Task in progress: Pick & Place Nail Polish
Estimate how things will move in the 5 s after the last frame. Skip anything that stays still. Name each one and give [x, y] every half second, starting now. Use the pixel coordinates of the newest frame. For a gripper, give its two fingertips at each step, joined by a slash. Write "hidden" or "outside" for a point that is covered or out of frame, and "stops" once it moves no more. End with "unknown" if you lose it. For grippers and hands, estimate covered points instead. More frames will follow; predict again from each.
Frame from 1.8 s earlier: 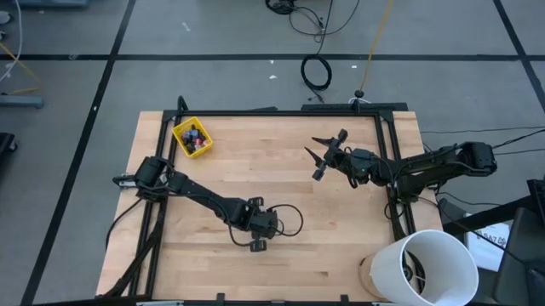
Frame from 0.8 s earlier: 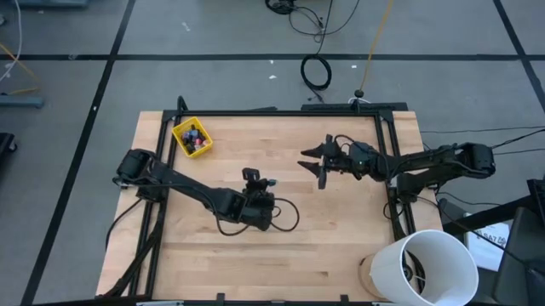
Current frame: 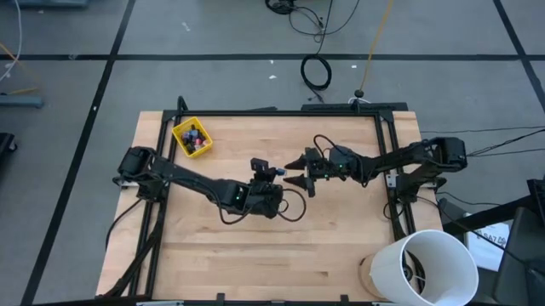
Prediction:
blue nail polish bottle: [278, 172] [280, 173] [284, 175] [284, 175] hidden hidden hidden [288, 169] [294, 169] [294, 173] [293, 178]
robot's left gripper: [276, 168]/[276, 170] [278, 169]/[278, 170] [284, 171]/[284, 172] [284, 171]/[285, 173] [285, 174]/[286, 177] [283, 181]/[284, 186] [281, 184]/[283, 188] [293, 193]/[294, 198] [289, 184]/[290, 189] [283, 182]/[285, 192] [292, 175]/[295, 189]
robot's right gripper: [283, 177]/[284, 166] [283, 178]/[283, 167] [282, 178]/[282, 168] [282, 176]/[282, 171] [282, 176]/[282, 173] [283, 175]/[283, 172] [284, 173]/[284, 170] [284, 172]/[285, 168] [294, 171]/[294, 168] [290, 177]/[290, 173] [289, 183]/[289, 179]

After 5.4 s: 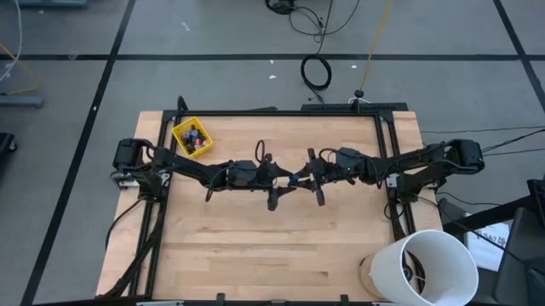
blue nail polish bottle: [294, 178] [295, 178] [295, 176] [283, 168] [263, 158] [193, 134] [190, 135] hidden [192, 135] stops
robot's left gripper: [295, 174]/[297, 187] [301, 177]/[302, 185] [304, 180]/[304, 181] [304, 175]/[304, 177] [274, 160]/[274, 162] [215, 138]/[216, 138] [201, 135]/[206, 134] [209, 136]/[217, 137] [227, 163]/[225, 174] [217, 158]/[216, 169] [212, 155]/[214, 166]
robot's right gripper: [289, 183]/[288, 179] [289, 183]/[288, 179] [289, 182]/[289, 178] [294, 187]/[292, 173] [307, 183]/[305, 167] [306, 179]/[305, 163] [305, 179]/[305, 163] [306, 178]/[305, 162] [324, 171]/[325, 154] [340, 167]/[342, 150] [352, 161]/[355, 145]

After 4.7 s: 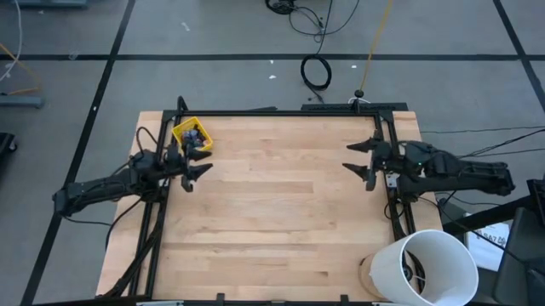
robot's left gripper: [213, 154]/[214, 164] [213, 157]/[215, 168] [213, 161]/[215, 172] [214, 165]/[216, 176] stops
robot's right gripper: [344, 164]/[346, 148] [358, 161]/[361, 145] [359, 160]/[363, 144] [346, 159]/[353, 146] [341, 166]/[346, 153] [338, 185]/[339, 170] stops

